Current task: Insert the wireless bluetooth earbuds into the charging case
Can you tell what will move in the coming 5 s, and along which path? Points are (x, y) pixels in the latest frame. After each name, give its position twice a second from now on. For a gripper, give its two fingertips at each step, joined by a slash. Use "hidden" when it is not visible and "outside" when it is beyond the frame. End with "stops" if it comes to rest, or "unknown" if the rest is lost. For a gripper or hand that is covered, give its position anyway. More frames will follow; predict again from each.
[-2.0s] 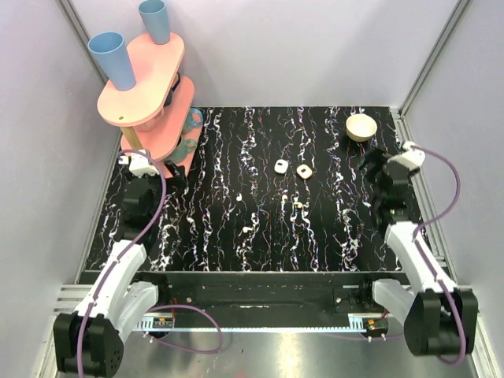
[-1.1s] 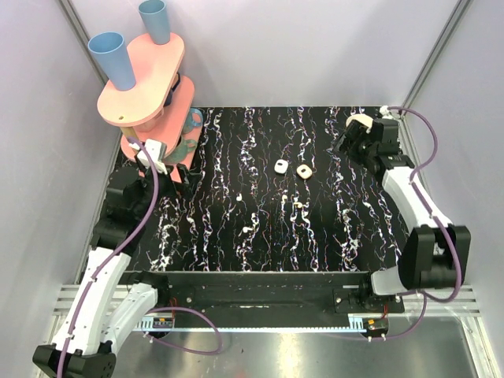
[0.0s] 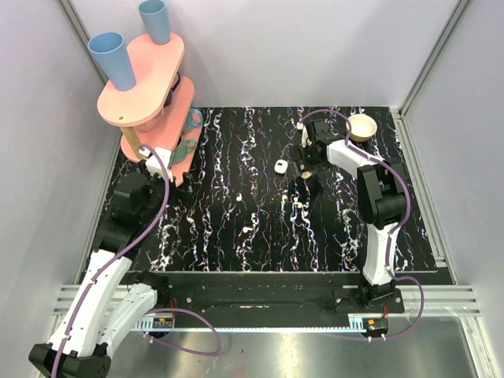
beige charging case: (304, 171) (306, 171) (306, 171) (306, 171) (306, 172) (301, 178) (256, 181) (254, 187) stops
left gripper: (191, 202)/(189, 175) (191, 202)/(189, 175) (191, 202)/(189, 175) (191, 202)/(190, 175) (192, 202)/(190, 175) (198, 200)/(194, 175) (226, 183)/(214, 174) (236, 183)/(229, 177) (246, 186)/(241, 180) (253, 188)/(250, 183) (253, 189)/(251, 183)
right gripper: (296, 172)/(312, 176) (300, 173)/(313, 171) (302, 173)/(313, 170) (302, 173)/(313, 170) (302, 174)/(313, 171) (297, 179)/(307, 177) (255, 177)/(260, 190) (255, 183)/(258, 196) stops

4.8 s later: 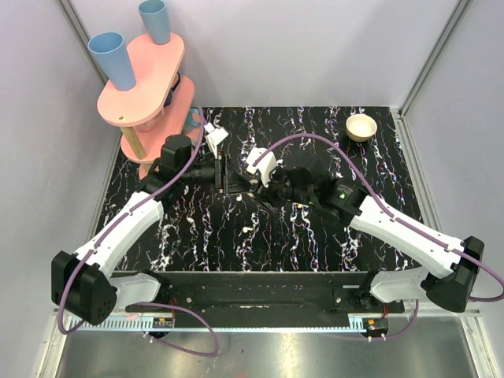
beige charging case: (254, 189) (253, 188) (253, 188) (253, 187) (252, 187) (251, 187) (247, 182) (242, 178) (237, 177) (236, 182) (237, 186)
left gripper: (253, 188)/(250, 183) (253, 189)/(251, 183) (253, 190)/(251, 183) (254, 191)/(252, 183) (255, 192)/(253, 184) (255, 192)/(254, 184) (249, 188)/(246, 181) (243, 185)/(239, 178) (238, 185)/(233, 176) (237, 190)/(232, 183) (238, 194)/(233, 187)
right gripper: (254, 184)/(257, 197) (254, 184)/(257, 197) (254, 183)/(257, 196) (254, 183)/(257, 196) (253, 182)/(256, 196) (252, 182)/(256, 195) (262, 186)/(269, 200) (265, 182)/(271, 195) (260, 172)/(260, 179) (253, 176)/(254, 183) (245, 181)/(247, 186)

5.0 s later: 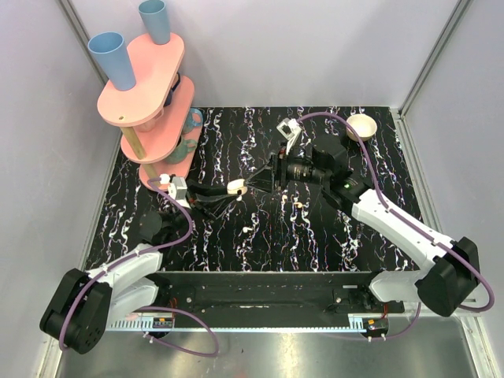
right gripper: (245, 181)/(247, 186) (240, 177)/(241, 181) (236, 172)/(239, 179) (237, 173)/(246, 187) stops

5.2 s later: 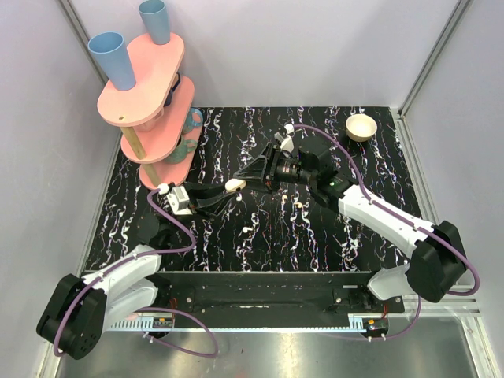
right gripper: (234, 174)/(243, 185) (231, 176)/(240, 185) (227, 180)/(235, 186) (238, 178)/(240, 183) (247, 181)/(249, 185) (246, 180)/(248, 184) (246, 180)/(248, 183) (244, 174)/(246, 179) (246, 168)/(250, 173) (297, 150)/(304, 160) (303, 191)/(308, 198)

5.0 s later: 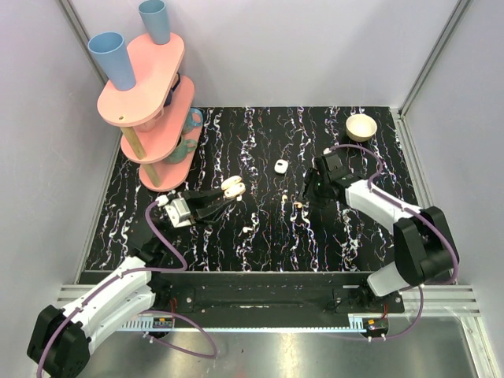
right gripper: (303, 194)/(309, 201) (290, 186)/(298, 193) (284, 190)/(292, 194) (282, 193)/(289, 195) (282, 194)/(288, 195) (282, 195)/(287, 196) (281, 195)/(286, 196) (281, 195)/(286, 196) (281, 196)/(285, 197) (281, 197)/(285, 197) (279, 182)/(283, 184)

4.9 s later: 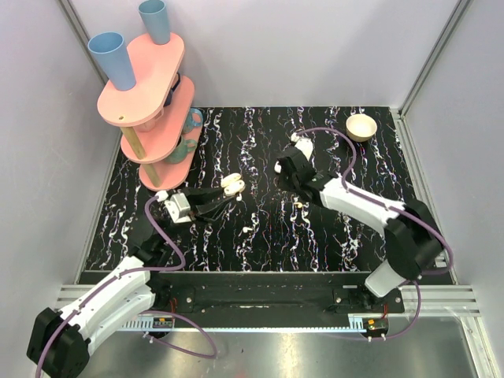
beige charging case: (233, 184) (231, 174) (233, 172) (233, 172) (230, 169) (229, 168) (228, 167) (227, 166) (225, 165) (221, 166) (211, 169)
beige earbud: hidden hidden hidden hidden hidden hidden hidden (224, 168) (224, 167) (220, 169) (210, 173)
left gripper: (235, 195)/(228, 188) (234, 186)/(225, 179) (235, 184)/(228, 177) (236, 184)/(228, 177) (234, 183)/(225, 176) (232, 182)/(224, 175) (231, 180)/(223, 173) (230, 179)/(222, 172) (228, 178)/(220, 171) (225, 178)/(216, 173) (216, 183)/(206, 176)
right gripper: (279, 186)/(283, 187) (280, 157)/(283, 158) (261, 147)/(262, 150) (243, 154)/(242, 158) (230, 164)/(228, 167) (227, 165)/(225, 168) (225, 165)/(224, 168) (225, 165)/(223, 168) (234, 163)/(226, 170) (265, 156)/(251, 167) (313, 163)/(306, 176)

